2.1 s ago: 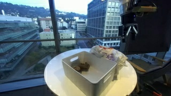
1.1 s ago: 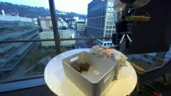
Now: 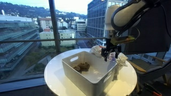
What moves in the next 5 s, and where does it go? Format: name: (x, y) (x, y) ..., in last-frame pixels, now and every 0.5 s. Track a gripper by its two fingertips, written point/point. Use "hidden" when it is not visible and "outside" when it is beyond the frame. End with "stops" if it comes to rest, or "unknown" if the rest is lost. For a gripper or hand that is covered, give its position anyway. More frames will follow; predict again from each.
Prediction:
white plastic bin: (90, 73) (90, 73) (90, 74) (90, 74) (89, 73) (87, 73) (83, 73) (78, 73) (74, 73) stops
brown plush animal: (81, 67) (82, 68) (82, 68) (82, 68) (82, 68) (80, 68) (77, 67) (73, 67) (70, 66) stops
gripper: (116, 58)/(107, 61) (113, 62)/(104, 65) (112, 59)/(105, 63) (112, 57)/(105, 61) (112, 60)/(107, 63) (109, 63)/(108, 64) (103, 65)/(102, 65) (96, 66)/(95, 67) (94, 67)/(92, 68) (95, 65)/(88, 68) (100, 56)/(91, 59)

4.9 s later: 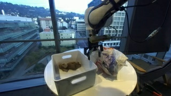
purple patterned cloth: (109, 63) (109, 63) (109, 63) (109, 63) (110, 63) (111, 63) (112, 63) (112, 62) (112, 62) (111, 60) (109, 54)
gripper: (99, 57)/(90, 60) (110, 50)/(100, 53) (119, 54)/(110, 59) (119, 52)/(111, 58) (114, 54)/(107, 60) (110, 55)/(103, 60) (113, 62)/(106, 67) (112, 62)/(106, 67) (110, 64)/(108, 66) (110, 62)/(109, 63) (108, 47)/(108, 47)

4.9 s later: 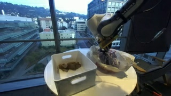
white and red plastic bag: (110, 59) (106, 58) (106, 58) (110, 57) stops
purple patterned cloth: (109, 58) (107, 43) (96, 23) (71, 23) (59, 45) (63, 59) (68, 70) stops
gripper: (109, 53)/(108, 53) (106, 27)/(106, 28) (93, 4)/(93, 5) (73, 1)/(72, 1) (61, 27)/(60, 27) (66, 47)/(65, 47) (71, 46)/(68, 48) (89, 35)/(83, 39) (110, 41)/(104, 46) (121, 59)/(112, 63) (121, 61)/(111, 64)

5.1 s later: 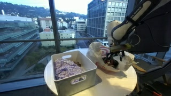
white and red plastic bag: (110, 57) (110, 57) (110, 57) (110, 58) (110, 58) (109, 58) (103, 56) (100, 55) (99, 56) (98, 56) (97, 56)
red plush radish with green leaves: (110, 62) (110, 62) (110, 61) (110, 61) (109, 60) (104, 53) (94, 38) (89, 33) (86, 32) (83, 32) (74, 38)
gripper: (121, 61)/(111, 63) (120, 61)/(112, 63) (116, 60)/(108, 62) (113, 62)/(107, 64) (111, 62)/(109, 62) (107, 53)/(106, 54) (97, 36)/(96, 36) (89, 32)/(89, 32) (96, 35)/(96, 35) (83, 28)/(83, 28) (72, 26)/(71, 26)

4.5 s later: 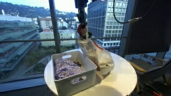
red plush radish with green leaves: (84, 31) (75, 37) (65, 43) (60, 50) (63, 56) (66, 63) (67, 67) stops
gripper: (84, 28)/(84, 28) (72, 26)/(72, 26) (65, 35)/(64, 35) (67, 47)/(63, 47) (74, 46)/(67, 47) (84, 37)/(77, 37) (99, 42)/(91, 46) (105, 48)/(97, 54) (104, 50)/(95, 55) (101, 55)/(92, 59) (99, 55)/(89, 58)

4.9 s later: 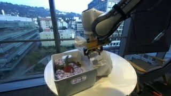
white and red plastic bag: (96, 58) (98, 59) (100, 59) (102, 59) (106, 59) (109, 58) (110, 58) (110, 58) (110, 59) (110, 60) (111, 61)
black bowl: hidden hidden hidden (103, 66) (105, 65) (107, 65) (108, 65) (108, 65) (108, 65) stops
gripper: (99, 55)/(89, 58) (99, 56)/(91, 59) (104, 58)/(102, 59) (117, 60)/(116, 61) (128, 59)/(128, 59) (130, 54)/(130, 54) (131, 51)/(129, 54) (125, 42)/(117, 48) (114, 49)/(105, 53) (109, 56)/(99, 58) (112, 62)/(103, 66)

